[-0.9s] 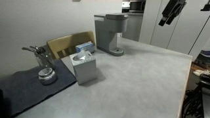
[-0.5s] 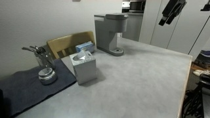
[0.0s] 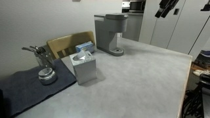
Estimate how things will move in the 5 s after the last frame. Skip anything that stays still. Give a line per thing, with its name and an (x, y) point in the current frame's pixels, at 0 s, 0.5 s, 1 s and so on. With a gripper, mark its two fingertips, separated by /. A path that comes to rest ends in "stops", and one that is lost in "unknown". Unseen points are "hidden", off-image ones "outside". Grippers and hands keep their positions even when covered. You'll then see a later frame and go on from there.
gripper: (162, 17)/(157, 17) (147, 10)/(142, 9) (145, 10)/(140, 10) (144, 4)/(142, 3) (136, 6)/(135, 5) (134, 7)/(132, 7) (131, 7)/(128, 6) (124, 6)/(123, 6) (122, 8)/(122, 8) stops

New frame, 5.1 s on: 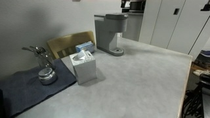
gripper: (123, 8)/(123, 8) (120, 10)/(120, 10) (120, 12)/(120, 12) (120, 13)/(120, 13) (120, 14)/(120, 14) (120, 14)/(120, 14) (120, 14)/(120, 14) (120, 14)/(120, 14) (120, 14)/(120, 14) (119, 10)/(119, 10) (118, 4)/(118, 4)

